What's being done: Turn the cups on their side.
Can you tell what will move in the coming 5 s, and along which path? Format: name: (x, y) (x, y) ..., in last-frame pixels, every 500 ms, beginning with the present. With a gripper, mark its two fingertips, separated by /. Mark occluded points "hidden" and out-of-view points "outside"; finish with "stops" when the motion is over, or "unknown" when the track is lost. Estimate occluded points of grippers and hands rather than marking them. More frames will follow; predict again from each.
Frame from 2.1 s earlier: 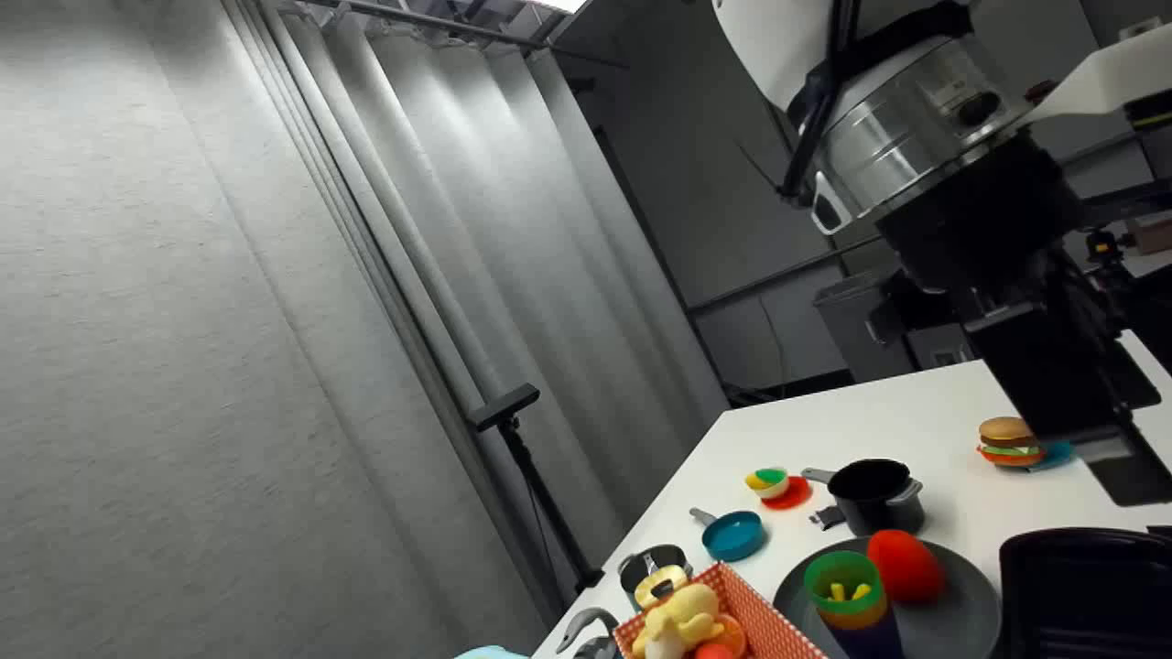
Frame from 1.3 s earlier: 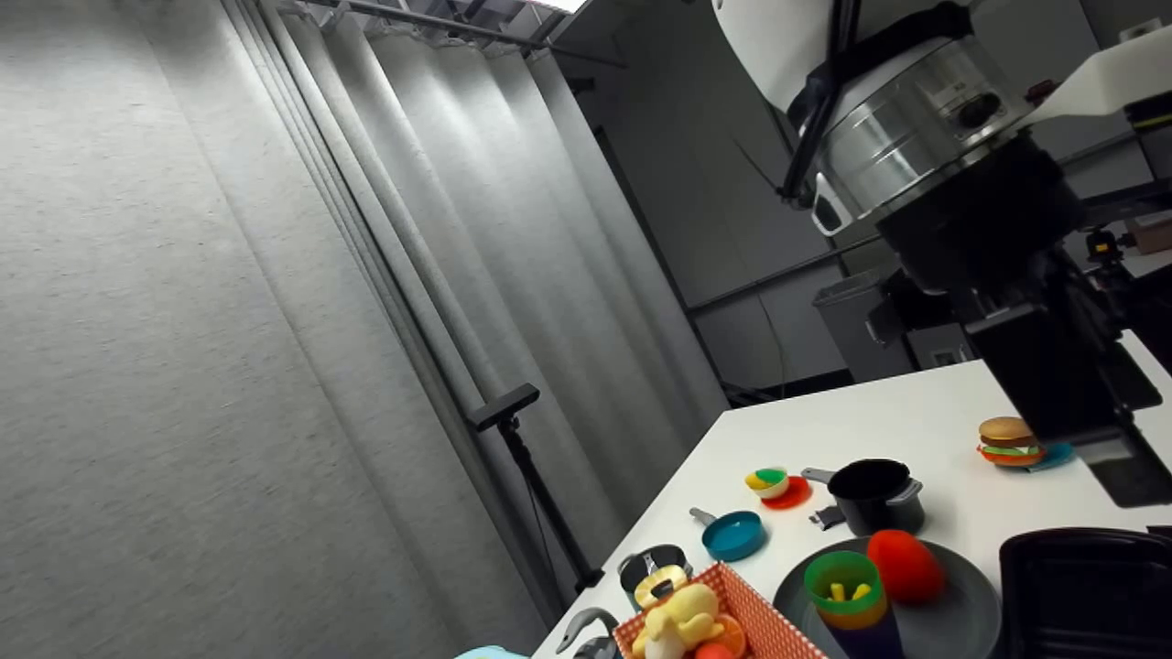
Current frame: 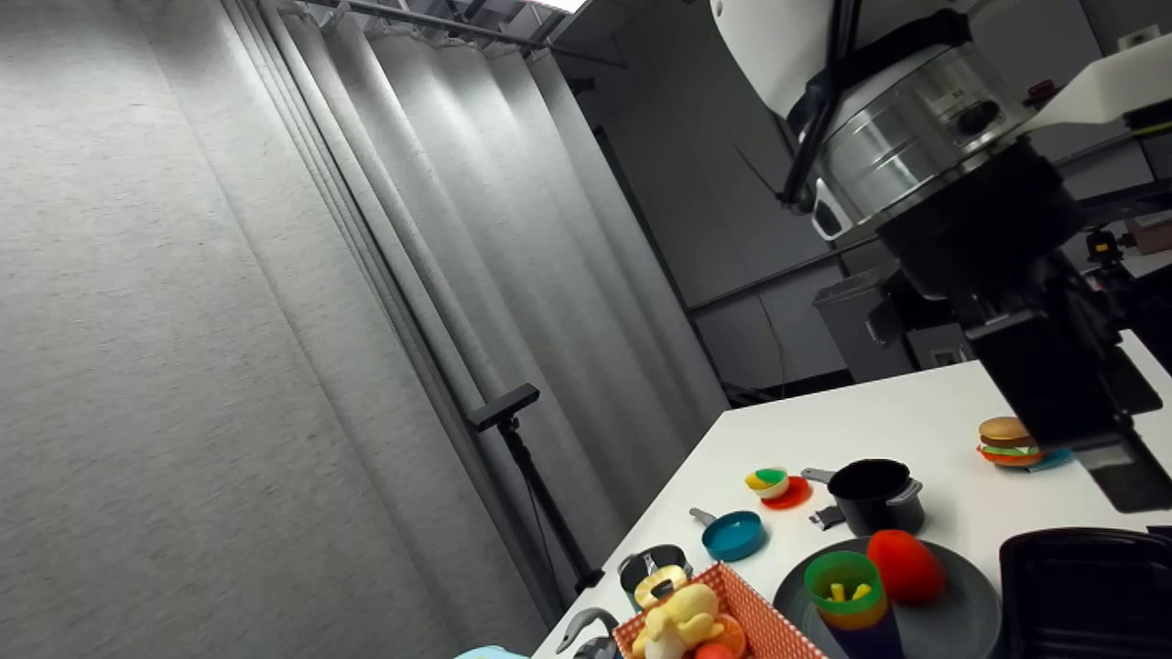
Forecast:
gripper: (1137, 410)/(1152, 501) (1124, 411)/(1135, 500) (1124, 411)/(1135, 500) (1083, 413)/(1075, 494) (968, 412)/(934, 476) (936, 418)/(896, 478) (945, 428)/(906, 490) (926, 442)/(883, 500) (893, 446)/(844, 496) (875, 451)/(825, 496) (868, 467)/(819, 512)

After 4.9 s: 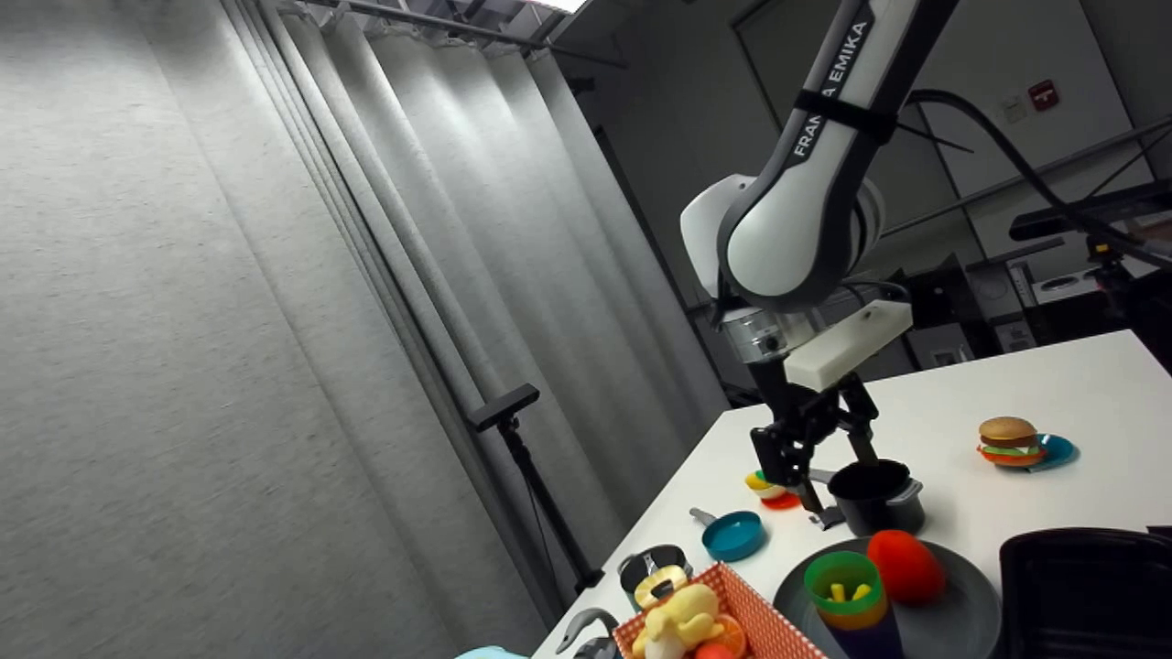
stacked colourful cups with toy fries: (855, 610) (855, 610) (855, 610) (855, 610) (854, 610) (841, 587) (825, 555) (809, 524) (819, 530) (831, 540) (849, 563)
gripper: (869, 463)/(819, 508) (881, 482)/(832, 527) (894, 505)/(847, 551) (889, 524)/(843, 571) (897, 547)/(860, 587) (887, 569)/(876, 580) (859, 549)/(855, 554) (825, 494)/(822, 499) (823, 501)/(820, 506) (837, 511)/(836, 517) (849, 530)/(849, 536)

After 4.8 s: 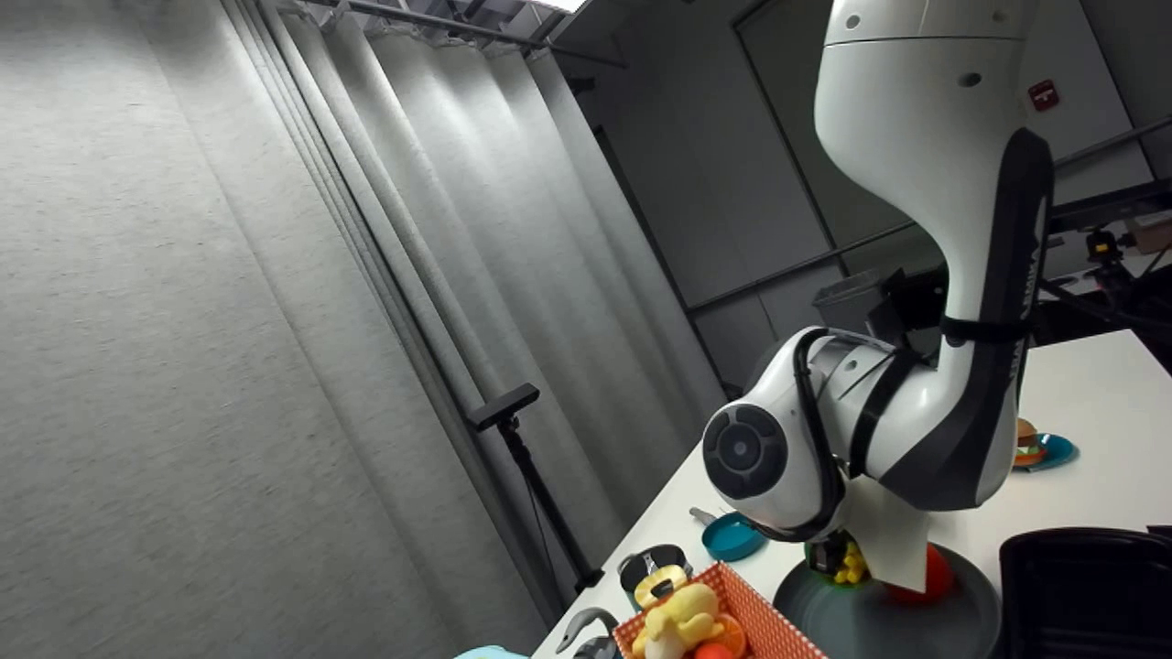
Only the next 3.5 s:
stacked colourful cups with toy fries: (844, 553) (857, 578) (863, 599) (862, 609) stops
gripper: (844, 522)/(843, 528) (861, 540)/(861, 548) (863, 526)/(863, 574) (863, 512)/(862, 588) (862, 534)/(857, 615) (874, 540)/(859, 621) (889, 517)/(865, 596) (938, 480)/(919, 566)

